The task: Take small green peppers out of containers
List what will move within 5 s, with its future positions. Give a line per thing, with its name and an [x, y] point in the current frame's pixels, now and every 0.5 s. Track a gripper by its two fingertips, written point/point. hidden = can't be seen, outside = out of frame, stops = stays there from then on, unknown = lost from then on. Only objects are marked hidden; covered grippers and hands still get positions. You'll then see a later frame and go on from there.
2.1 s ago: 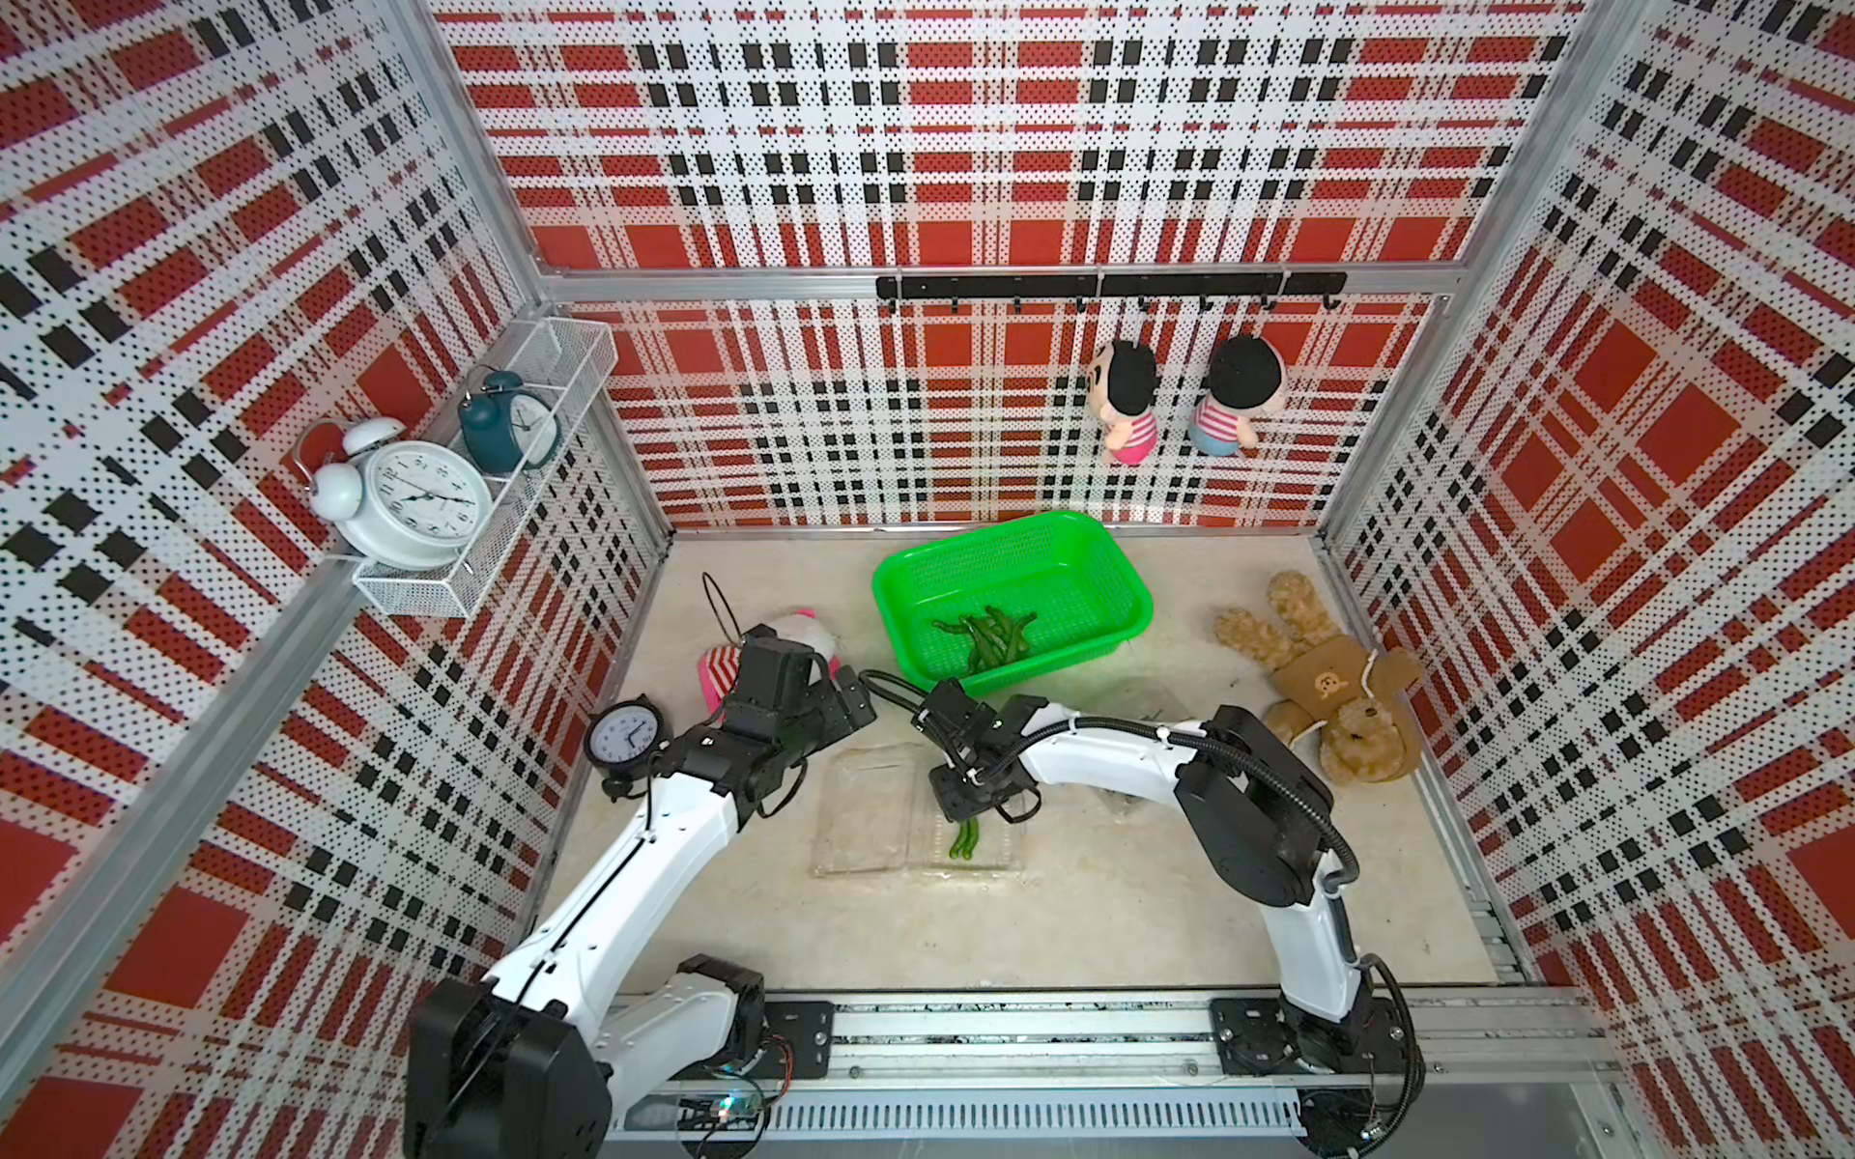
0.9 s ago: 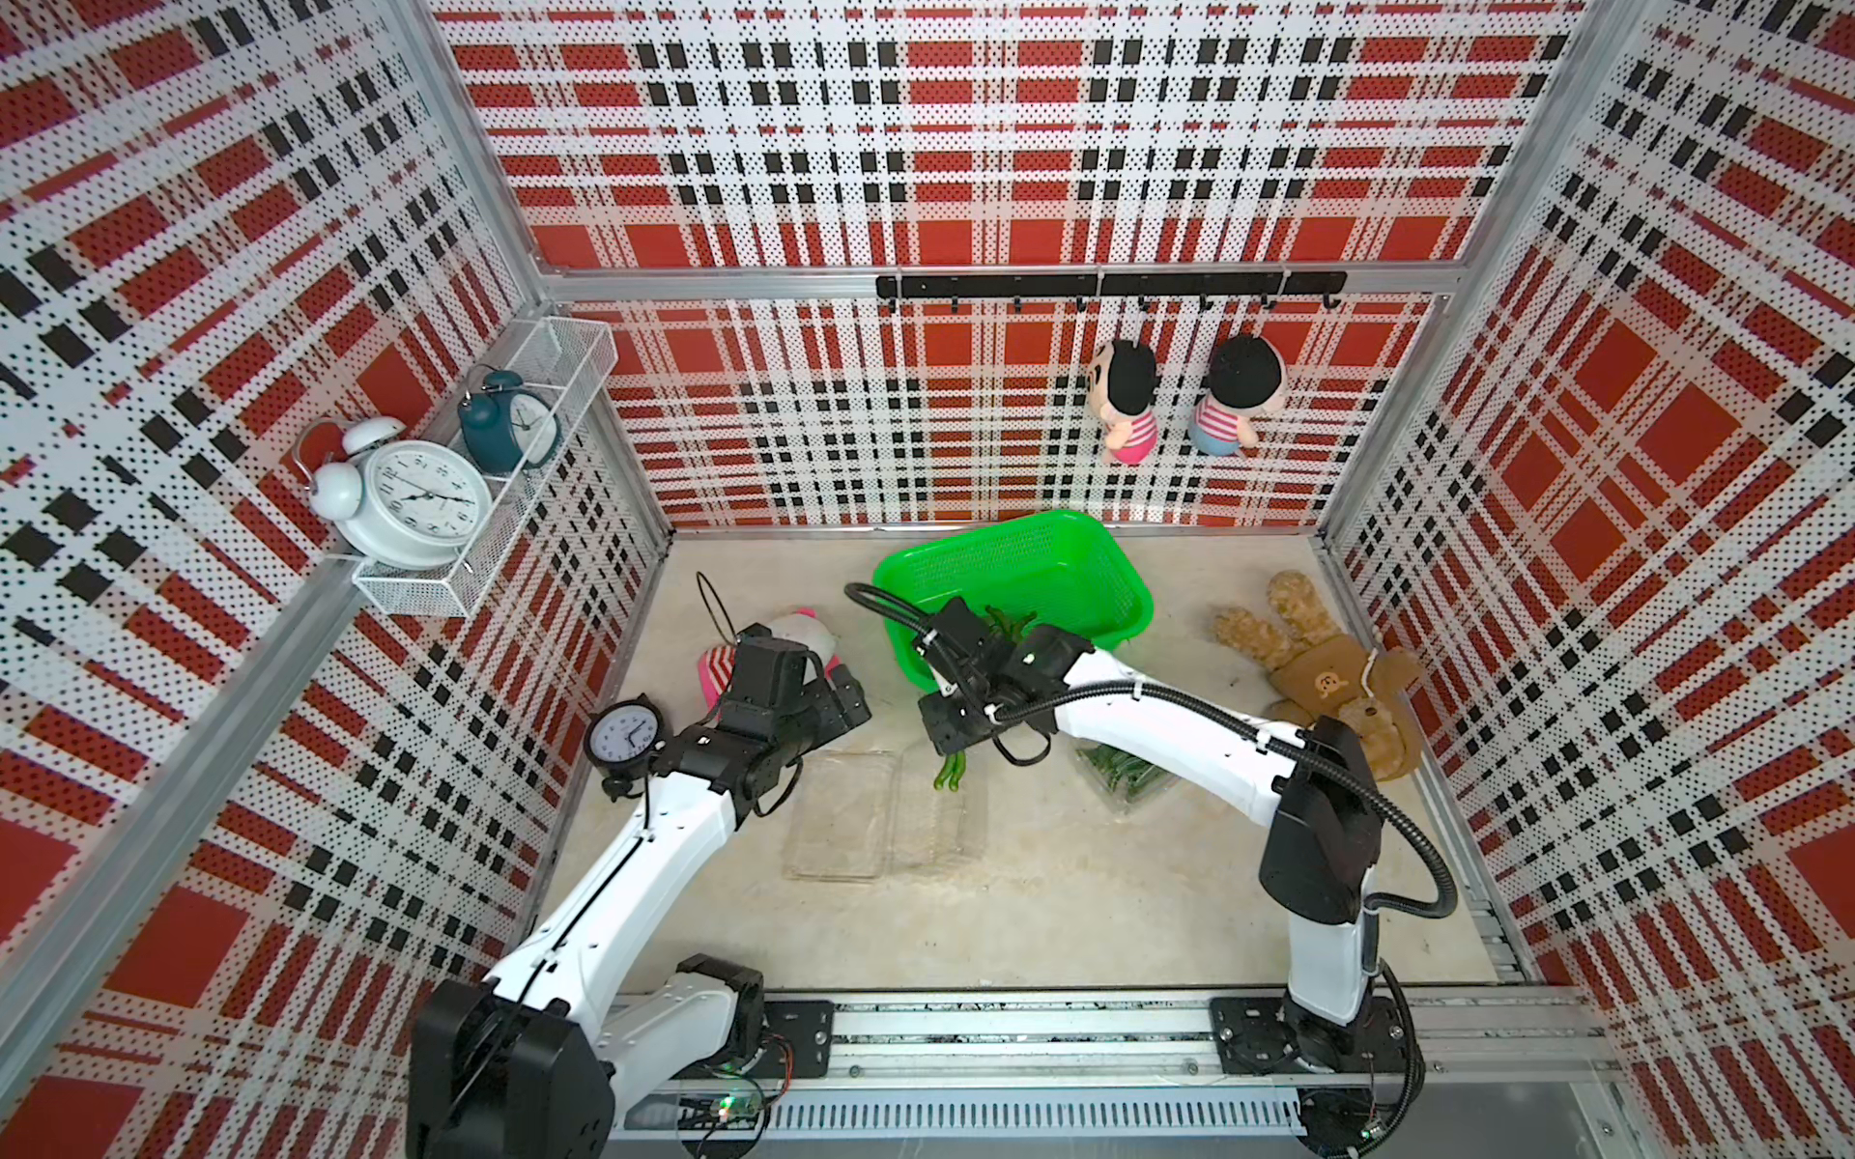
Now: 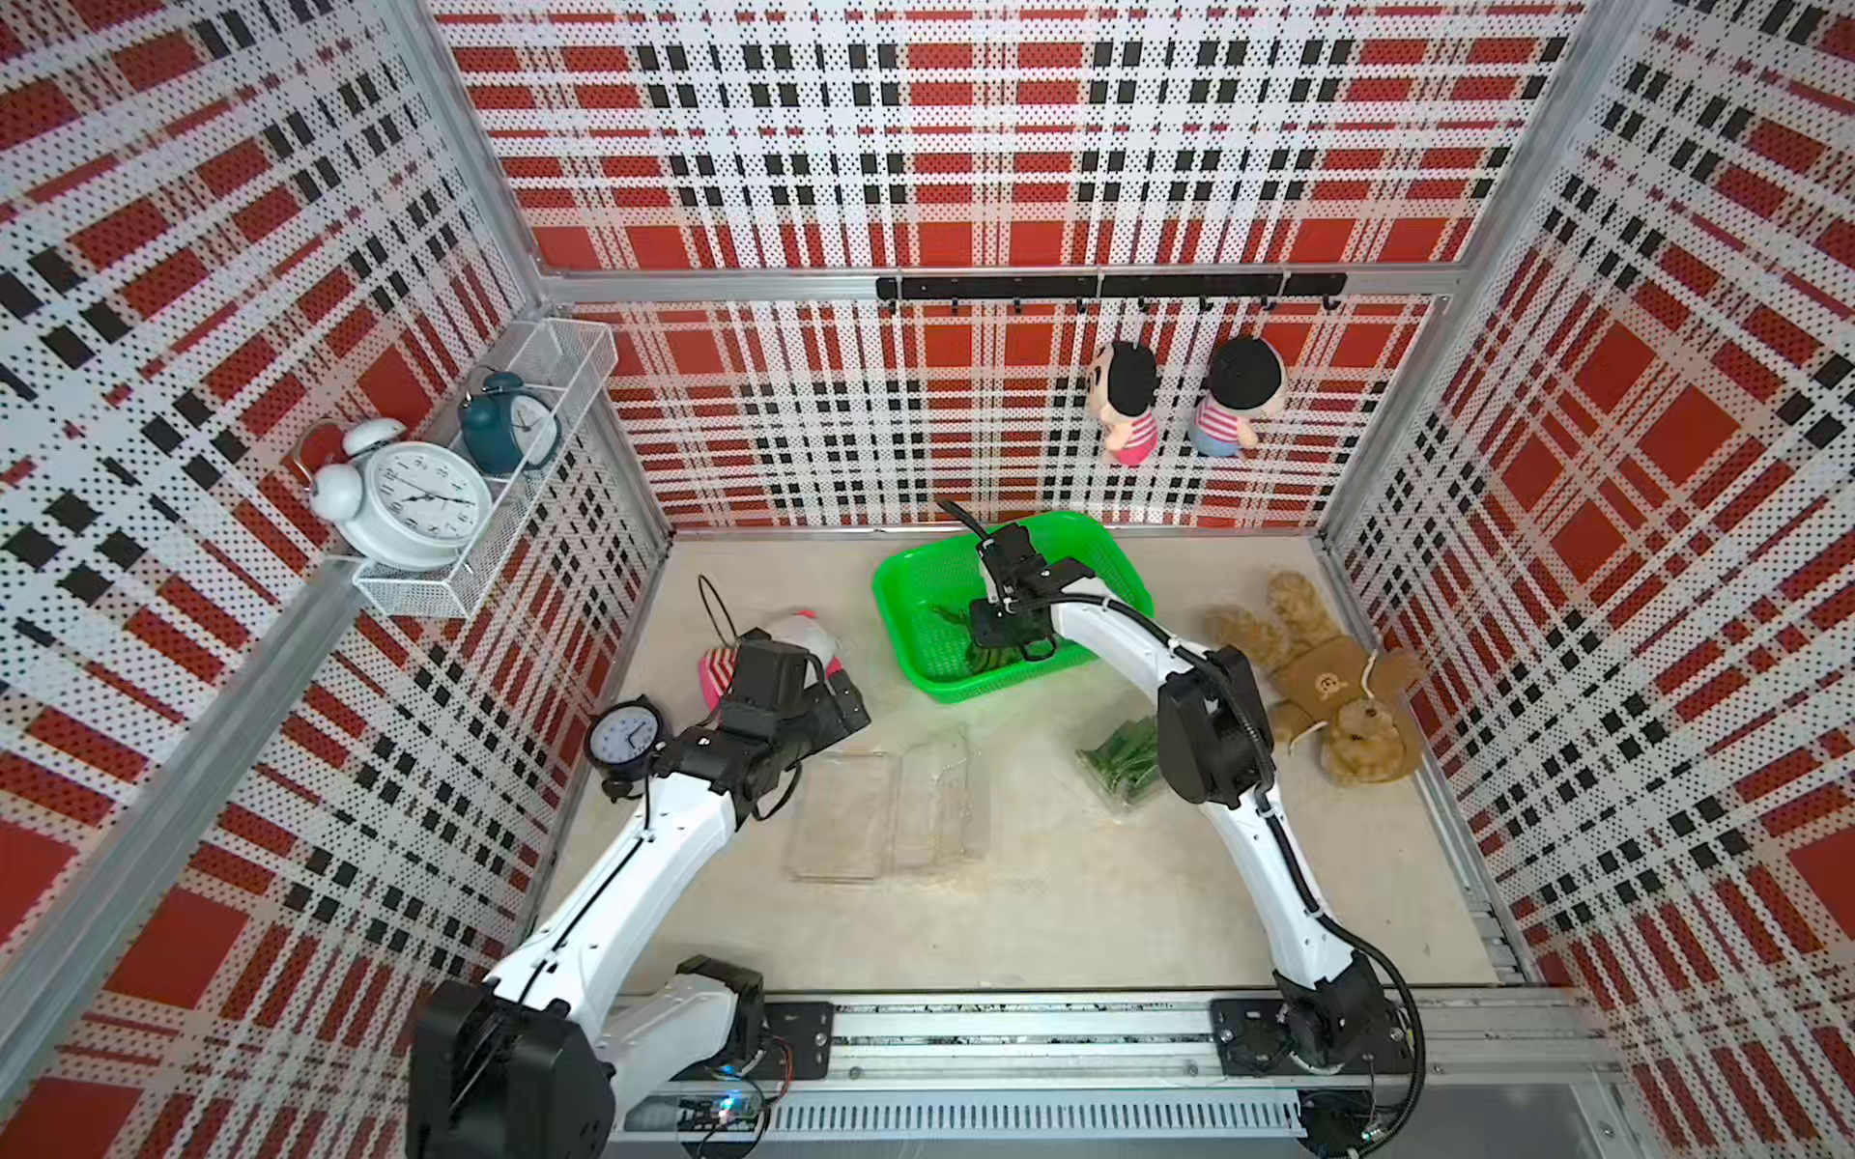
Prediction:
clear plastic clamshell container: [887, 808] [887, 808] [885, 810] [836, 813] [787, 814] stops
clear plastic clamshell container: [1136, 748] [1136, 748] [1136, 748] [1136, 748] [1136, 748] [1126, 764] [1101, 792] [1077, 799] [1040, 794] stops
small green pepper: [1142, 742] [1142, 742] [1142, 742] [1142, 742] [1142, 742] [1130, 756] [1104, 780] [1080, 787] [1043, 782] stops
small green pepper: [1113, 745] [1113, 745] [1113, 745] [1113, 745] [1113, 745] [1103, 759] [1078, 785] [1054, 795] [1020, 785] stops
small green pepper: [1130, 759] [1130, 759] [1130, 759] [1130, 759] [1130, 759] [1119, 773] [1093, 800] [1068, 810] [1032, 803] stops
small green pepper: [1151, 768] [1151, 768] [1151, 768] [1151, 768] [1151, 768] [1138, 784] [1112, 812] [1090, 819] [1049, 811] stops
robot's left gripper: [791, 730]/[857, 695] [802, 716]/[869, 684] [956, 747]/[1013, 751] [889, 798]/[931, 792] [848, 748]/[922, 740] [850, 704]/[927, 693] [858, 687]/[936, 676] [892, 686]/[969, 679] [917, 690]/[994, 688] [961, 701]/[1035, 703] [1010, 737]/[1079, 744]
robot's right gripper: [980, 632]/[997, 631] [981, 591]/[1026, 588] [1077, 695]/[1128, 702] [1086, 690]/[1136, 701] [1127, 653]/[1195, 668] [1123, 686]/[1176, 693] [1050, 716]/[1109, 724] [1118, 782]/[1172, 803] [1042, 803]/[1087, 824] [1093, 804]/[1132, 830] [1098, 815]/[1119, 834]

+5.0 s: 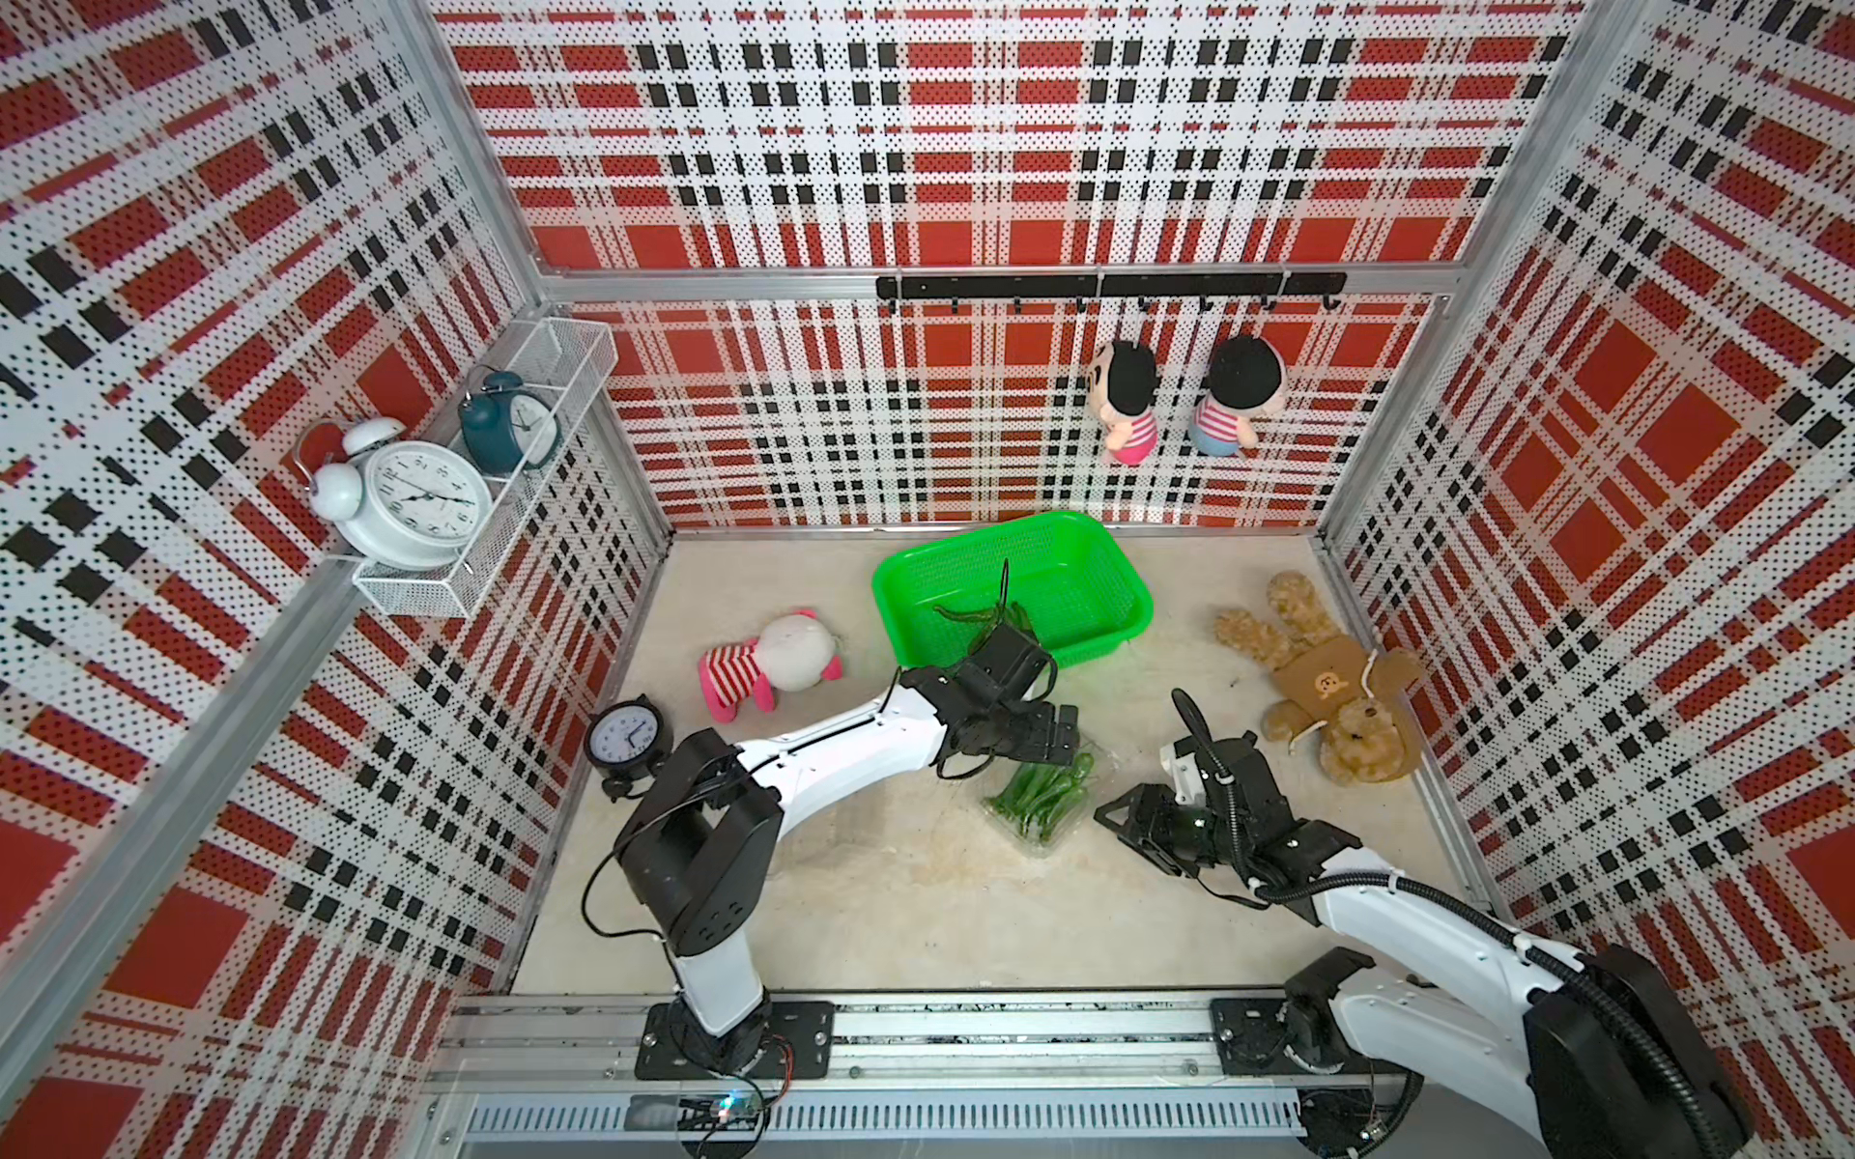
robot's right gripper: [1098, 815]/[1119, 834] [1101, 824]/[1115, 839] [1089, 812]/[1103, 826] [1087, 809]/[1101, 822] [1083, 809]/[1096, 823] [1100, 813]/[1123, 837] [1113, 804]/[1133, 826] [1120, 804]/[1142, 827] [1121, 790]/[1142, 813] [1111, 775]/[1129, 797] [1101, 782]/[1115, 799]

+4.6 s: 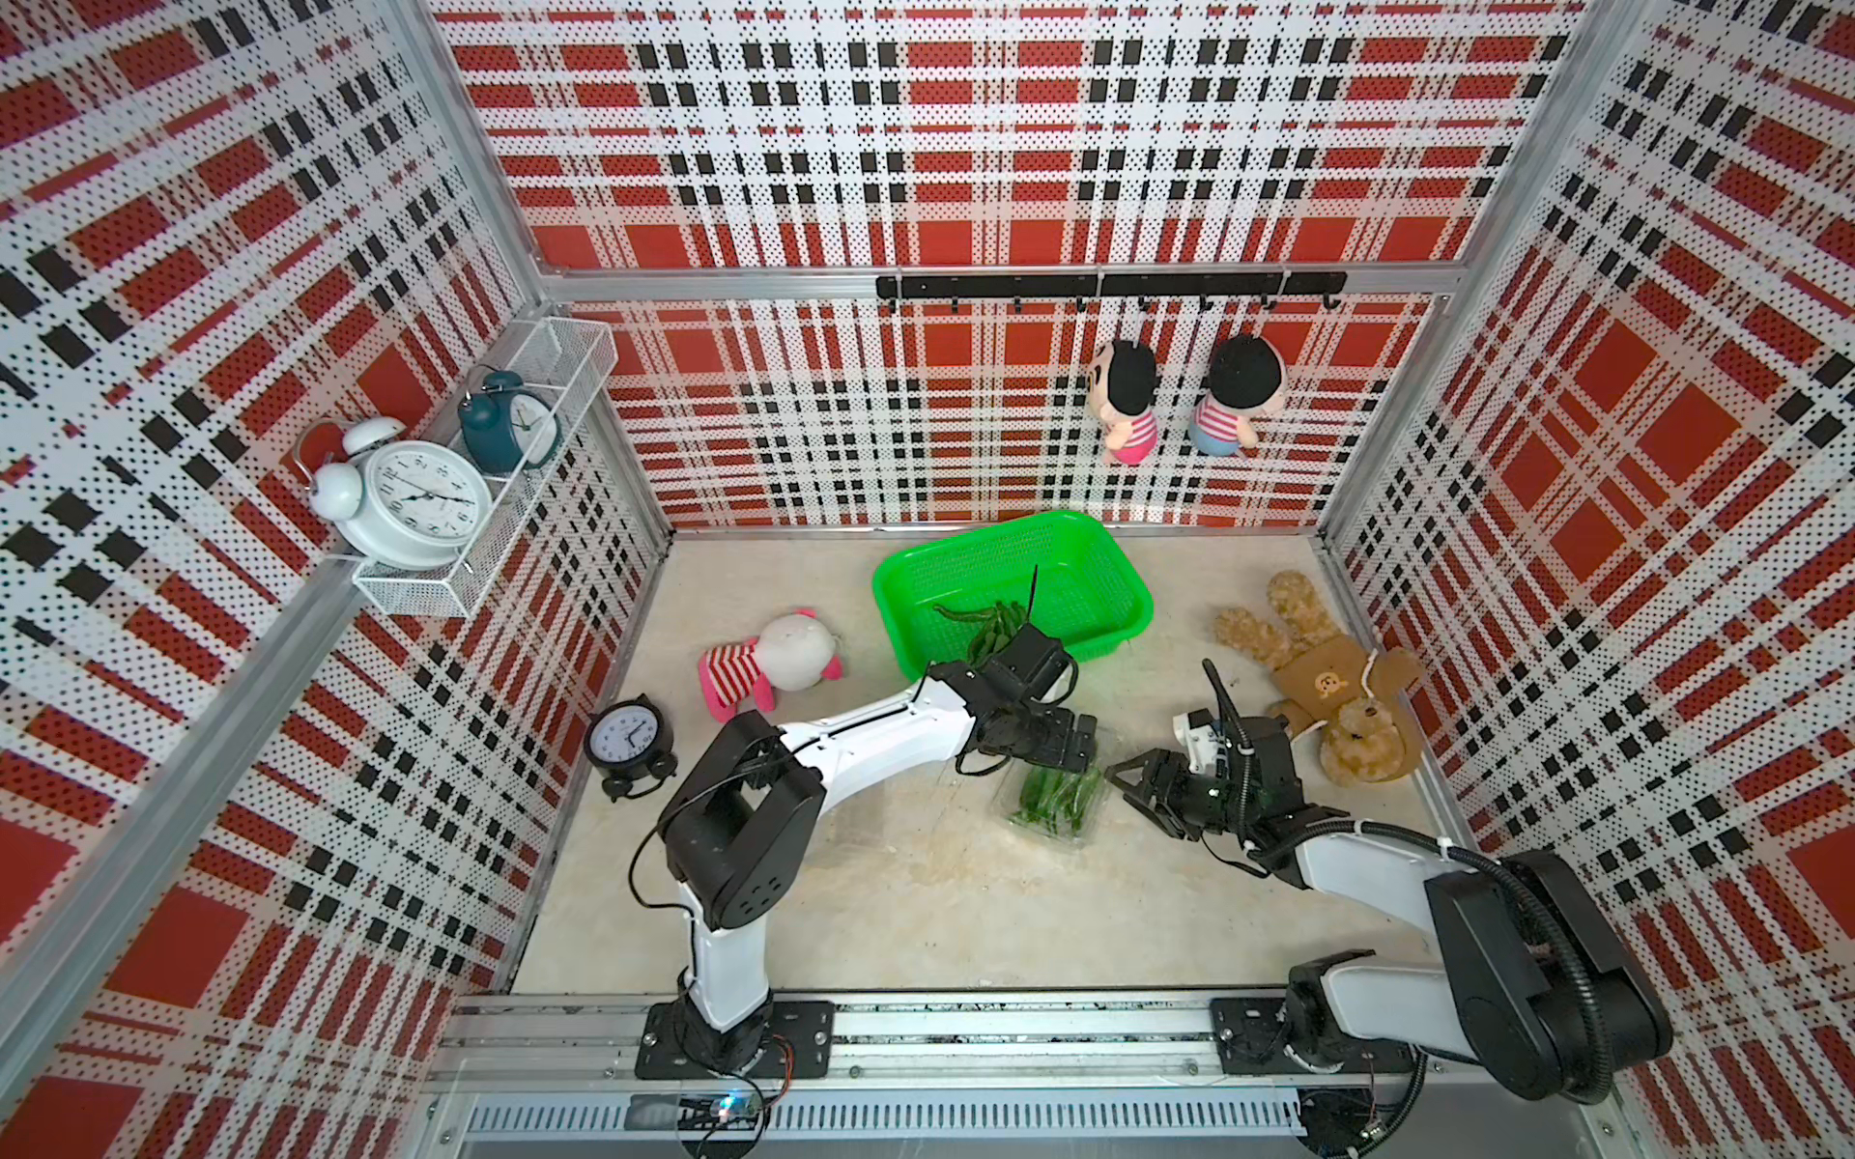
robot's left gripper: [1028, 743]/[1095, 756] [1027, 743]/[1094, 756] [1020, 739]/[1088, 754] [1007, 712]/[1078, 731] [1017, 724]/[1091, 752] [1040, 744]/[1112, 781] [1040, 754]/[1108, 797] [1031, 758]/[1098, 799] [1015, 740]/[1084, 774] [996, 733]/[1066, 760] [965, 725]/[1038, 747]
robot's right gripper: [1105, 775]/[1123, 797] [1103, 781]/[1115, 796] [1104, 784]/[1108, 787] stops

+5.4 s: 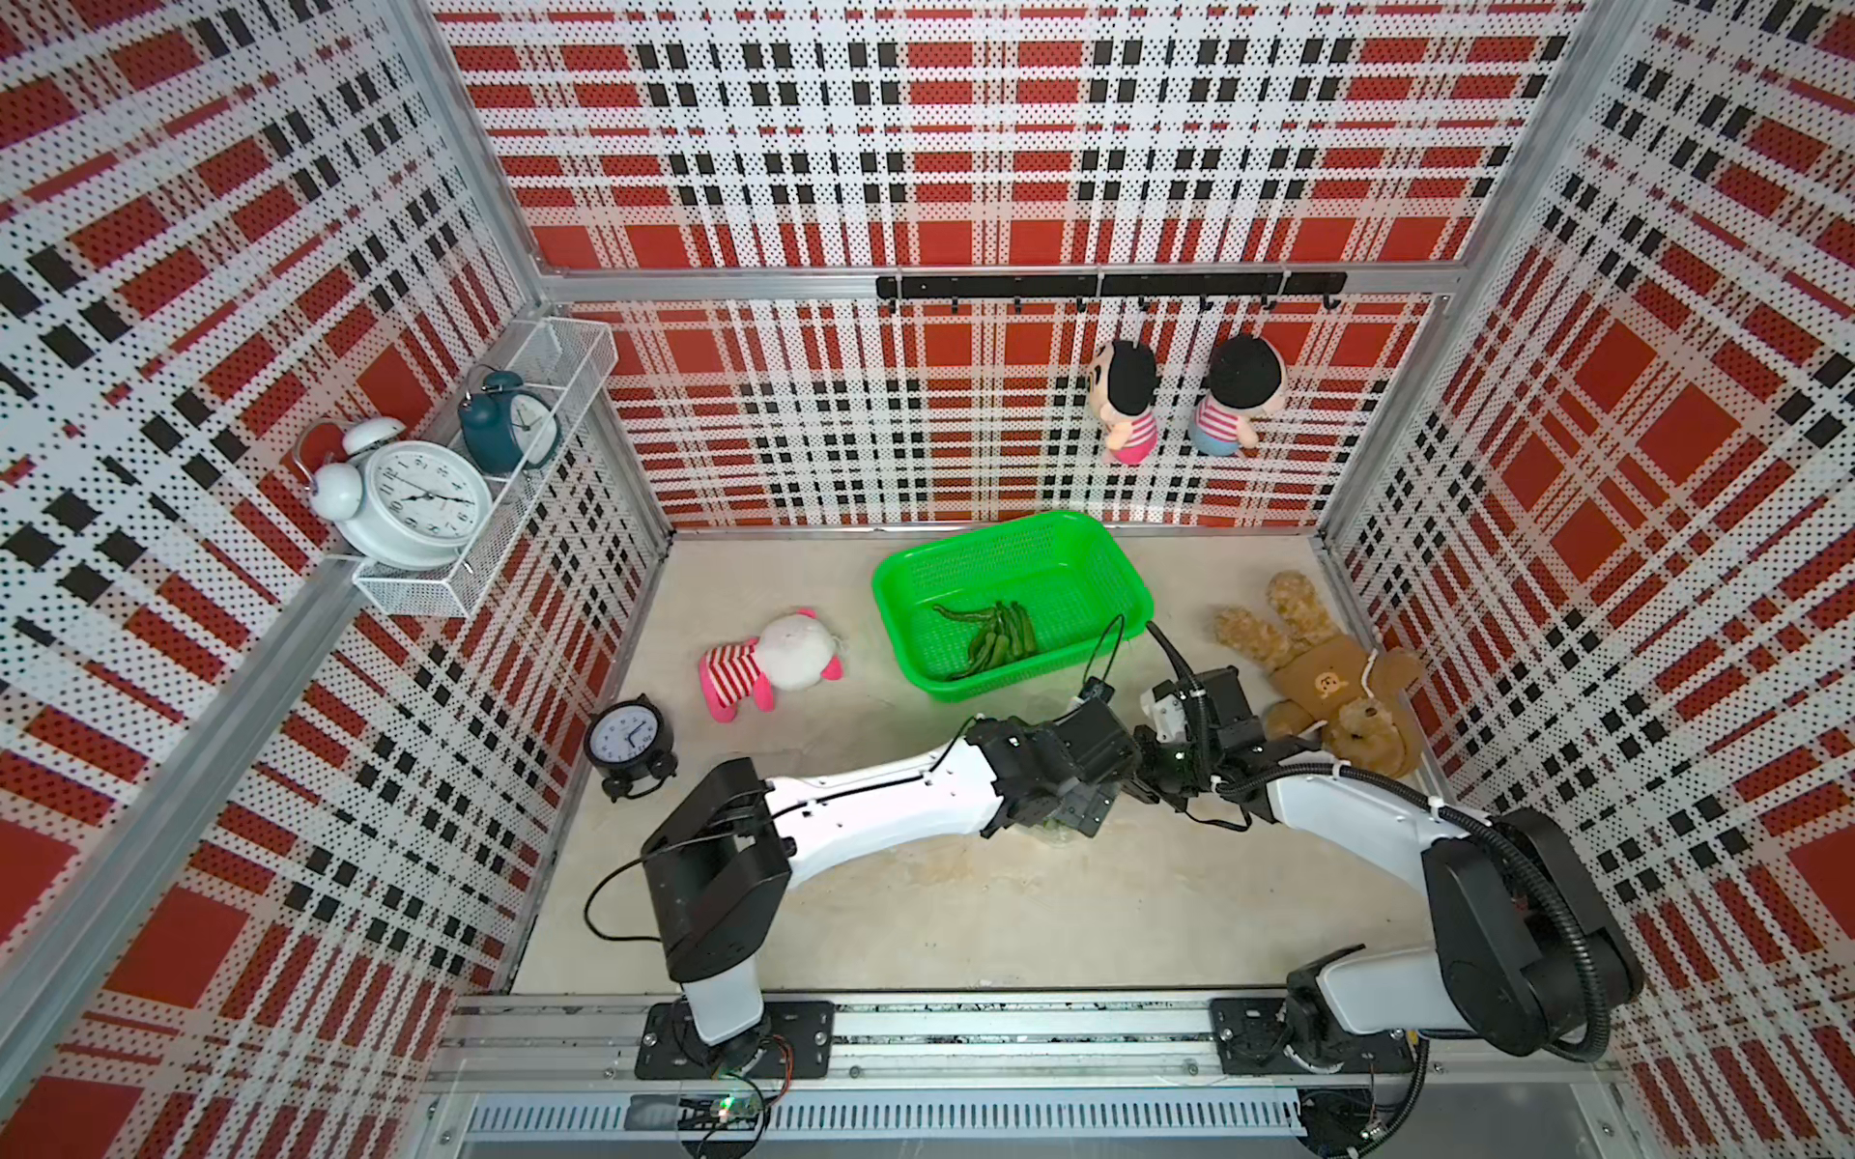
small green pepper: hidden hidden hidden [1064, 782] [1053, 774] [1052, 774] [1052, 774] [1052, 774] [1052, 774] [1052, 768] [1055, 685]
robot's left gripper: [1024, 746]/[1092, 789] [1022, 739]/[1088, 779] [1003, 729]/[1070, 767] [963, 703]/[1035, 732] [922, 676]/[998, 699] [881, 658]/[959, 676] [890, 637]/[975, 650] [899, 644]/[985, 654] [908, 644]/[992, 651] [912, 643]/[996, 649] [922, 647]/[1006, 655]
robot's right gripper: [1098, 773]/[1099, 774] [1095, 775]/[1096, 776] [1096, 775]/[1098, 776] [1104, 779]/[1105, 780] [1100, 775]/[1122, 790] [1107, 739]/[1142, 758] [1031, 713]/[1066, 725] [1039, 750]/[1075, 761] [1039, 755]/[1059, 760] [1049, 747]/[1060, 750] [1054, 730]/[1065, 733]

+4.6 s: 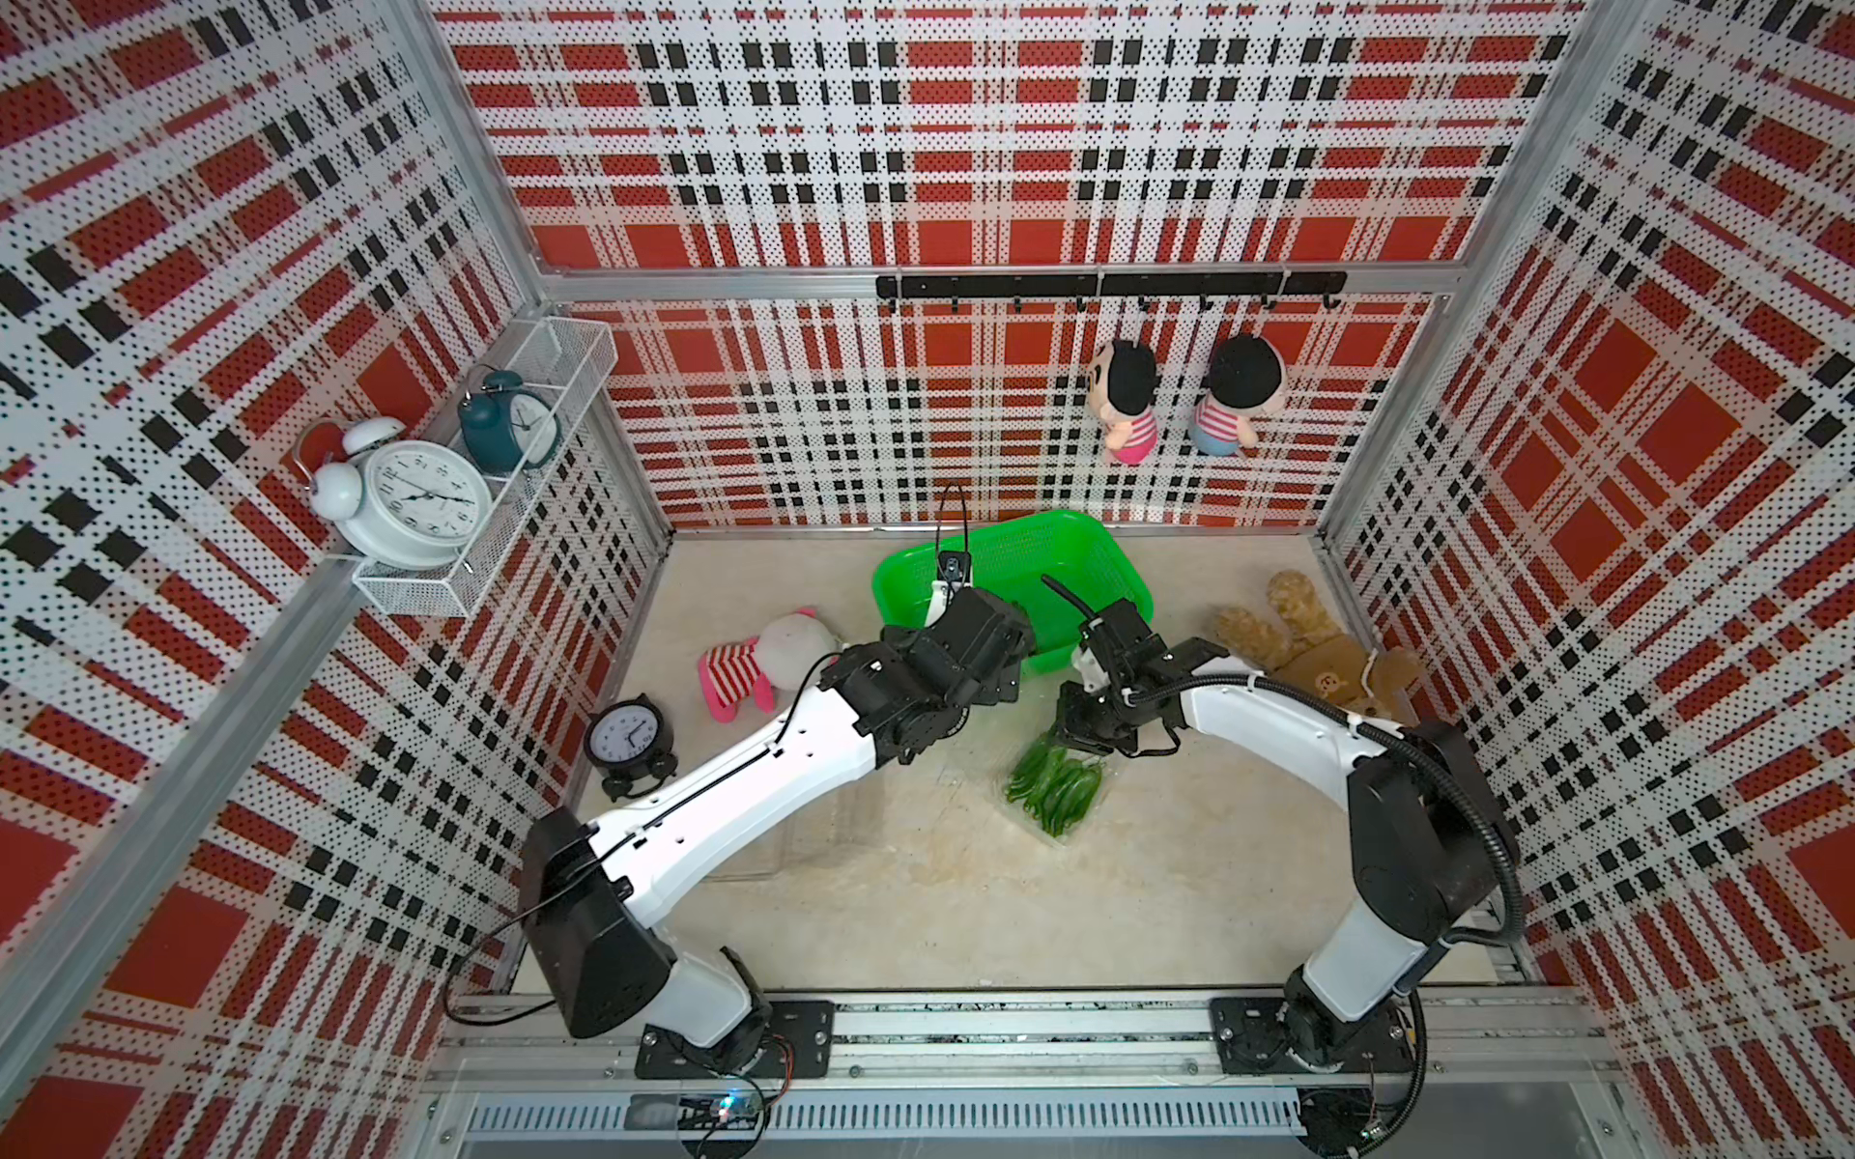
small green pepper: [1052, 762] [1055, 666] [1055, 568] [1043, 609] stops
small green pepper: [1029, 765] [1031, 763] [1032, 762] [1032, 762] [1032, 762] [1032, 762] [1032, 762] [1033, 766] [1035, 771] [1037, 766] [1033, 695]
robot's left gripper: [916, 644]/[1000, 650] [923, 646]/[1007, 654] [925, 638]/[1008, 646] [907, 630]/[990, 634] [902, 619]/[986, 622] [908, 614]/[991, 618] [935, 618]/[1016, 619] [968, 699]/[1040, 694] [978, 713]/[1048, 707] [970, 713]/[1042, 710] [939, 678]/[1013, 670]
robot's right gripper: [1049, 740]/[1059, 743] [1052, 711]/[1062, 714] [1061, 528]/[1070, 532] [1045, 572]/[1054, 575] [1032, 589]/[1063, 601] [1081, 569]/[1122, 584] [1045, 750]/[1080, 761] [1033, 748]/[1063, 759] [1032, 755]/[1051, 760] [1038, 754]/[1050, 758] [1042, 691]/[1054, 695]

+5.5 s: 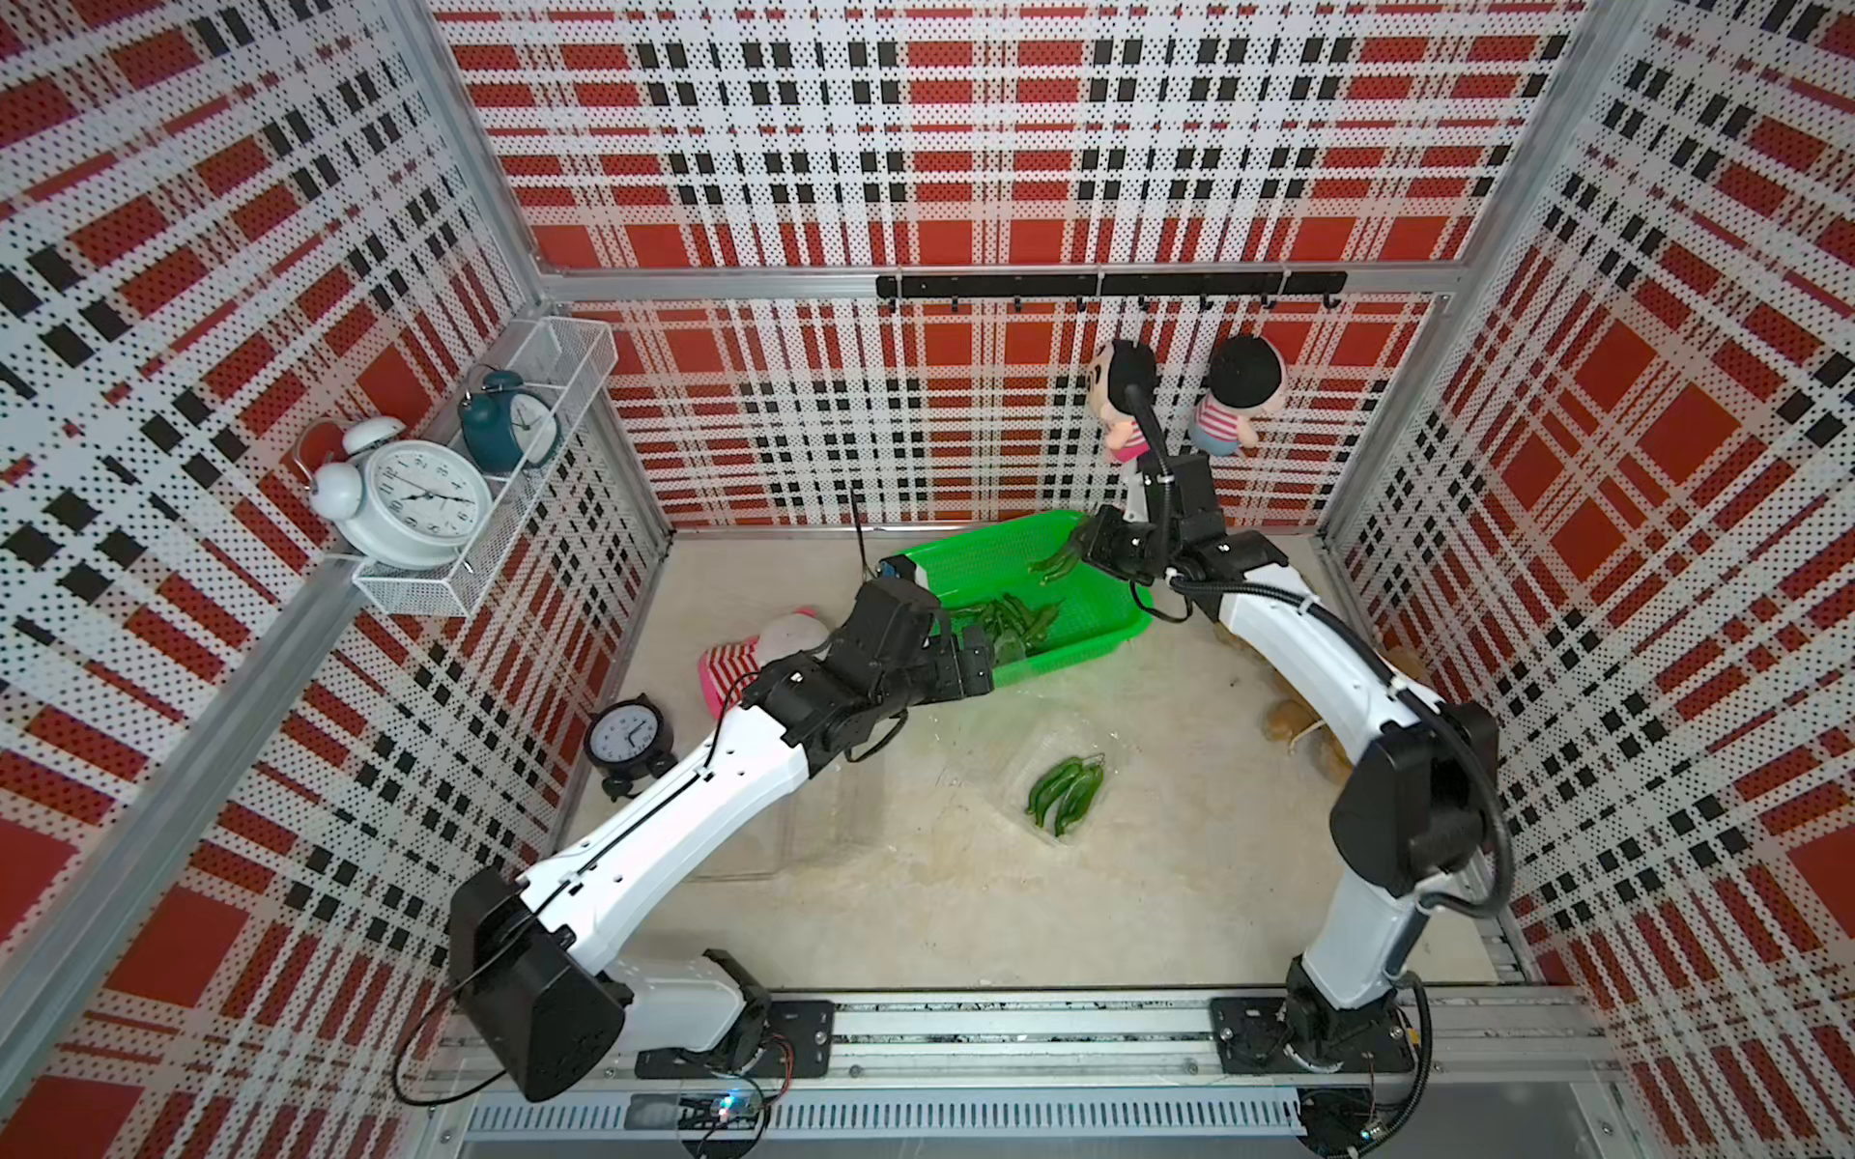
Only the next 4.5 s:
small green pepper: [1058, 562] [1064, 583] [1071, 604] stops
small green pepper: [1049, 782] [1049, 782] [1049, 782] [1049, 782] [1042, 785] [1038, 785] [1033, 785] [1036, 776] [1038, 753] [1038, 743]
small green pepper: [1075, 800] [1075, 800] [1075, 800] [1075, 800] [1071, 802] [1070, 805] [1072, 803] [1074, 799] [1061, 774] [1050, 761]
robot's left gripper: [916, 663]/[991, 651] [907, 665]/[983, 650] [909, 665]/[984, 650] [942, 667]/[1017, 657] [957, 664]/[1032, 656] [954, 662]/[1030, 653] [942, 657]/[1017, 646] [938, 654]/[1013, 644] [925, 650]/[1000, 639] [921, 647]/[995, 637]
robot's right gripper: [1072, 537]/[1082, 542] [1063, 586]/[1074, 590] [1068, 554]/[1104, 569] [1074, 749]/[1111, 764] [1047, 752]/[1082, 764] [1035, 765]/[1069, 774] [1036, 778]/[1065, 784] [1047, 777]/[1058, 779] [1045, 751]/[1053, 753] [1040, 731]/[1048, 734]

